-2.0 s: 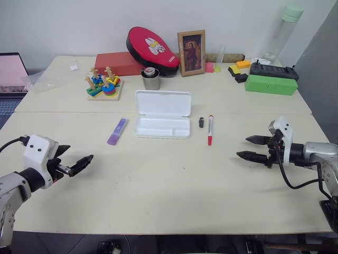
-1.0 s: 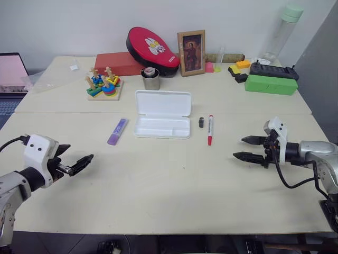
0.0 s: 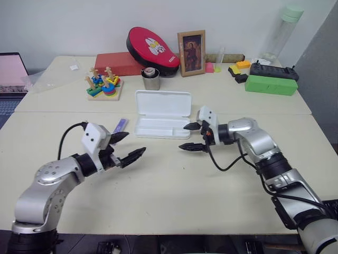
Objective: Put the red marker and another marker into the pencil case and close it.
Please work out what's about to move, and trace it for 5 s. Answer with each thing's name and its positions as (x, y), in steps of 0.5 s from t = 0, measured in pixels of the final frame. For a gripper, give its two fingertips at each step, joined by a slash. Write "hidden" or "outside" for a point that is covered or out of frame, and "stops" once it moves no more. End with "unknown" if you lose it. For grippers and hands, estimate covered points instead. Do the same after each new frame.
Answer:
white plastic pencil case: (163, 114) (163, 115) (164, 117) (171, 135) (165, 151) stops
red and white marker: (210, 130) (210, 130) (210, 130) (210, 130) (210, 130) (210, 130) (210, 130) (211, 130) (214, 129) (216, 129) (215, 121)
left gripper: (129, 133)/(146, 148) (136, 132)/(153, 147) (136, 130)/(154, 144) (127, 146)/(145, 161) (125, 149)/(143, 165) (131, 145)/(148, 162) (139, 141)/(155, 159) (153, 137)/(168, 156) (161, 132)/(176, 153) (170, 128)/(185, 149) (162, 129)/(177, 150)
right gripper: (183, 128)/(178, 147) (176, 134)/(173, 148) (174, 139)/(173, 142) (185, 157)/(184, 160) (181, 174)/(181, 177) (186, 161)/(184, 172) (193, 146)/(189, 165) (205, 132)/(198, 151) (212, 131)/(205, 146) (218, 131)/(212, 141) (217, 124)/(212, 132)

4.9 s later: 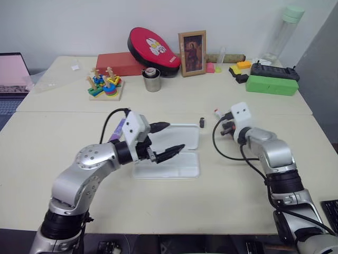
red and white marker: (225, 121) (176, 123) (168, 157) (168, 158) (168, 161) stops
purple marker: (118, 132) (118, 132) (118, 132) (118, 132) (118, 132) (118, 132) (117, 131) (116, 123) (116, 87) (141, 75) (146, 114)
left gripper: (171, 124)/(185, 145) (128, 150)/(145, 168) (116, 155)/(134, 172) (116, 150)/(135, 167) (91, 134)/(115, 141) (82, 123)/(106, 125) (97, 129)/(116, 130) (109, 126)/(121, 127) (109, 93)/(121, 95) (130, 81)/(142, 88) (138, 116)/(146, 125)
right gripper: (227, 124)/(221, 133) (180, 122)/(177, 128) (168, 154)/(168, 160) (167, 147)/(166, 165) (164, 117)/(159, 139) (163, 96)/(155, 121) (162, 91)/(153, 115) (165, 87)/(155, 112) (178, 88)/(170, 115) (195, 97)/(191, 126) (197, 113)/(194, 142)

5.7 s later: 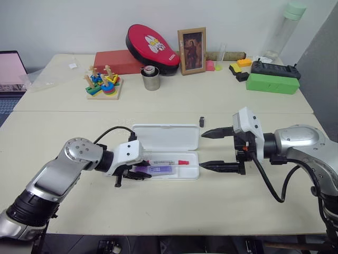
small black clip: (201, 122) (201, 122) (201, 122) (201, 122) (201, 122) (200, 122) (199, 122) (199, 122) (204, 115) (211, 104) (182, 159)
left gripper: (149, 164)/(152, 176) (154, 166)/(154, 179) (155, 163)/(155, 182) (161, 142)/(165, 167) (161, 88)/(182, 105) (149, 87)/(170, 101) (141, 88)/(161, 100) (147, 97)/(165, 112) (148, 96)/(165, 112) (148, 105)/(163, 125) (152, 146)/(157, 171)
right gripper: (201, 135)/(199, 165) (200, 135)/(198, 165) (199, 135)/(197, 164) (200, 125)/(195, 151) (211, 93)/(195, 105) (208, 105)/(196, 114) (206, 115)/(197, 123) (206, 118)/(198, 128) (207, 113)/(202, 118) (215, 104)/(212, 108) (185, 157)/(184, 162)

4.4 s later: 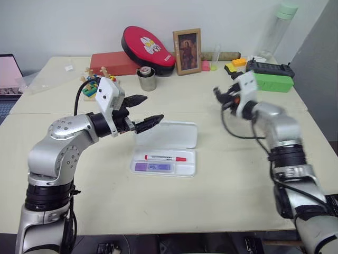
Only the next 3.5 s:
white plastic pencil case: (164, 148) (166, 147) (166, 147) (165, 147) (165, 147) (164, 147) (162, 160) (162, 159)
small black clip: (217, 93) (188, 148) (182, 163) (183, 166) (184, 168) (184, 168) (183, 169) hidden
left gripper: (147, 97)/(164, 115) (151, 137)/(158, 162) (151, 140)/(158, 164) (146, 130)/(157, 152) (132, 119)/(149, 137) (115, 114)/(137, 129) (124, 121)/(142, 139) (131, 129)/(147, 148)
right gripper: (221, 93)/(217, 97) (191, 147)/(189, 151) (182, 146)/(179, 156) (180, 124)/(176, 142) (178, 98)/(171, 115) (173, 112)/(172, 115) (174, 151)/(174, 154) (173, 156)/(173, 159)

